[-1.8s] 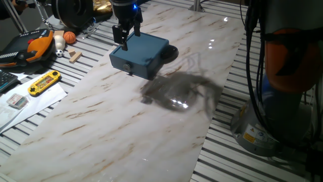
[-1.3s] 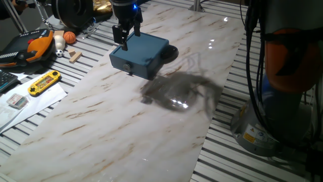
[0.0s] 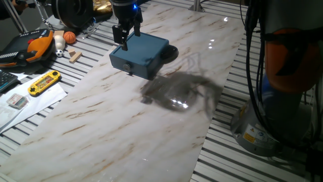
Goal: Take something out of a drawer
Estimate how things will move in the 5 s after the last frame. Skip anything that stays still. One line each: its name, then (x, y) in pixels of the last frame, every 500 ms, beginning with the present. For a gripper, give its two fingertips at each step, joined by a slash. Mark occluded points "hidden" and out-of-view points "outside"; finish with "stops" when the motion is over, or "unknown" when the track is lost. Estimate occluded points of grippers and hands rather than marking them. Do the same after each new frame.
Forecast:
gripper: (125, 48)/(137, 35) (125, 48)/(137, 35) (125, 48)/(137, 35) (125, 48)/(137, 35) (126, 47)/(136, 37) (128, 47)/(133, 42) (130, 50)/(130, 50) (128, 53)/(128, 53) (125, 54)/(125, 54) (125, 58)/(125, 58) (124, 58)/(124, 58)

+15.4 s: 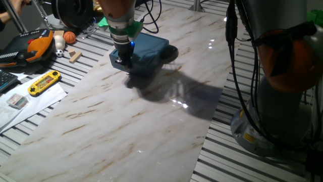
blue drawer: (138, 56) (138, 56) (138, 56) (137, 57) (137, 57) (136, 59) (135, 60) (134, 61) (133, 62) (132, 63) (131, 64)
gripper: (125, 67)/(126, 65) (126, 66)/(126, 66) (126, 66)/(126, 65) (125, 66)/(126, 66) (125, 67)/(125, 66) (123, 68)/(123, 68) (122, 70)/(122, 70) (121, 71)/(121, 70) (120, 73)/(120, 72) (119, 74)/(119, 73) (117, 75)/(118, 74)

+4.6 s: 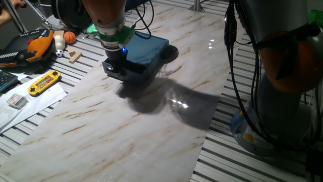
blue drawer: (132, 63) (131, 65) (130, 67) (129, 69) (128, 71) (128, 72) (127, 73) (127, 74) stops
gripper: (119, 73)/(119, 73) (117, 75)/(118, 74) (117, 77)/(117, 77) (116, 80)/(116, 79) (115, 82)/(115, 82) (114, 83)/(115, 82) (114, 84)/(114, 83) (113, 86)/(114, 85) stops

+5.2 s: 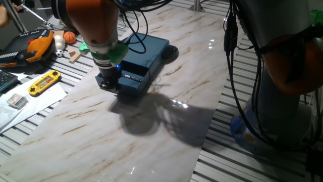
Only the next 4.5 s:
blue drawer: (127, 76) (127, 76) (127, 76) (127, 76) (126, 76) (125, 78) (124, 79) (123, 82) (122, 84) (121, 86)
black marker pen: (129, 77) (129, 77) (129, 77) (129, 77) (129, 77) (127, 80) (126, 81) (125, 83) (123, 84) (122, 86)
gripper: (114, 88)/(114, 87) (114, 88)/(115, 87) (114, 88)/(114, 87) (114, 88)/(114, 87) (114, 88)/(114, 87) (112, 90)/(113, 89) (111, 90)/(111, 89) (109, 93)/(110, 93) (108, 95)/(109, 94) (107, 97)/(107, 97)

